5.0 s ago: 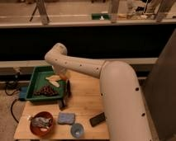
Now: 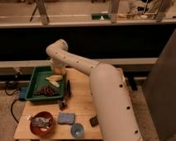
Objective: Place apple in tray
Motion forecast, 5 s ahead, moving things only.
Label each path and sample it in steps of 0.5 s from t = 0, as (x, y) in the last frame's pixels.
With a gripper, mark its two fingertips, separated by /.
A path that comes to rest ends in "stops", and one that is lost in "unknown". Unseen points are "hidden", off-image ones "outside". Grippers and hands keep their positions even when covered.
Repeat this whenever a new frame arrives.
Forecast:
robot's right gripper: (59, 73)/(54, 71) (58, 73)/(54, 71) (59, 73)/(52, 71) (58, 74)/(51, 72) (58, 75)/(51, 72) (57, 75)/(51, 73) (57, 75)/(51, 73) (57, 75)/(51, 73) (58, 75)/(51, 73) (57, 75)/(52, 73) (57, 75)/(52, 73)

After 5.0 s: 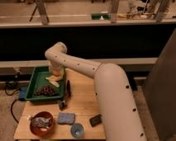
robot's right gripper: (57, 75)/(52, 73) (57, 74)/(53, 73) (57, 74)/(53, 73) (57, 74)/(53, 72) (57, 74)/(53, 72) (57, 73)/(53, 72) (57, 73)/(53, 71) (57, 72)/(53, 71) (58, 72)/(51, 70) (57, 72)/(51, 70) (57, 73)/(50, 71)

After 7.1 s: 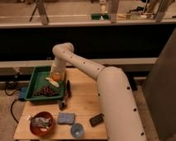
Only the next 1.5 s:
red-orange apple: (56, 77) (55, 77) (56, 79) (57, 82)
robot's right gripper: (57, 79)/(52, 78) (61, 80)/(46, 77) (62, 80)/(45, 76) (63, 79)/(46, 75)

